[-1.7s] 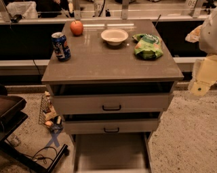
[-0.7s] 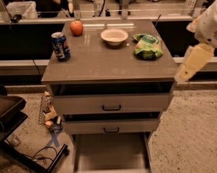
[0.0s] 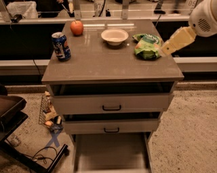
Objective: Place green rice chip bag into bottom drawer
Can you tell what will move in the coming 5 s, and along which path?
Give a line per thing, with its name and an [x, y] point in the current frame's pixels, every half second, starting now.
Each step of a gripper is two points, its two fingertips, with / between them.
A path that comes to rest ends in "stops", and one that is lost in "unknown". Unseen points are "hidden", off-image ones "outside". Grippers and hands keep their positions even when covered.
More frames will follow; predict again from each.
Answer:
green rice chip bag: [148, 47] [148, 47] [148, 47] [148, 47] [148, 47] [148, 47] [148, 47] [147, 47] [145, 46] [142, 46] [141, 46]
robot gripper: [161, 53]/[193, 20] [159, 45]/[193, 18] [154, 40]/[190, 17] [145, 35]/[183, 15] [133, 26]/[172, 14] [131, 28]/[170, 19] [136, 37]/[176, 29] [137, 43]/[175, 39] [133, 48]/[165, 44] [129, 50]/[155, 45] [128, 51]/[147, 46]

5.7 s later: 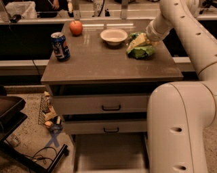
green rice chip bag: [141, 46] [141, 46] [141, 46] [141, 46] [141, 46] [154, 39] [173, 39] [194, 41] [211, 63] [214, 86] [212, 99]
robot gripper: [128, 51]/[138, 47] [128, 51]/[138, 47] [128, 51]/[138, 47] [128, 51]/[138, 47] [128, 51]/[138, 47] [144, 42]/[152, 41] [164, 39]/[171, 40] [187, 41]/[193, 42] [208, 62]/[213, 64] outside [210, 99]/[214, 101]

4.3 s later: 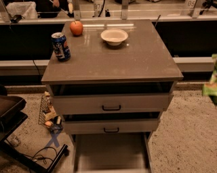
green rice chip bag: [214, 82] [213, 95] [206, 115] [197, 134] [187, 144] [179, 151] [165, 155] [147, 158] [134, 157] [125, 156] [122, 153]
robot gripper: outside [210, 99]/[214, 101] [201, 115]/[205, 116] [189, 134]/[193, 135] [180, 145]/[184, 145] [173, 152]/[177, 152] [160, 156]/[164, 155] [142, 159]/[146, 158] [129, 157]/[133, 157] [121, 155]/[125, 155] [119, 152]/[122, 153]

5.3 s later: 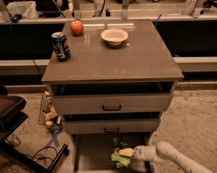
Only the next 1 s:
green rice chip bag: [121, 153] [122, 155] [125, 160]
robot gripper: [118, 152]/[121, 153] [118, 152]/[122, 154] [116, 151]/[125, 157]

